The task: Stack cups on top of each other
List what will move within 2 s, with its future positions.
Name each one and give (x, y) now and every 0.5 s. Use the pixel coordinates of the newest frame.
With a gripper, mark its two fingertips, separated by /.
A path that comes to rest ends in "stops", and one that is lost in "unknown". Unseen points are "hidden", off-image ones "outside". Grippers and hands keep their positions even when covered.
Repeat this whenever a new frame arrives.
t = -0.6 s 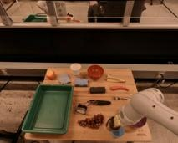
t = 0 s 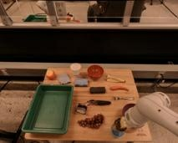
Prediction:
dark cup: (120, 125) (120, 126) (119, 127) (118, 128) (118, 130)
robot's right gripper: (125, 126)/(123, 126) (125, 127)/(124, 127) (128, 127)/(121, 127) (134, 126)/(115, 128) (134, 126)/(113, 128)

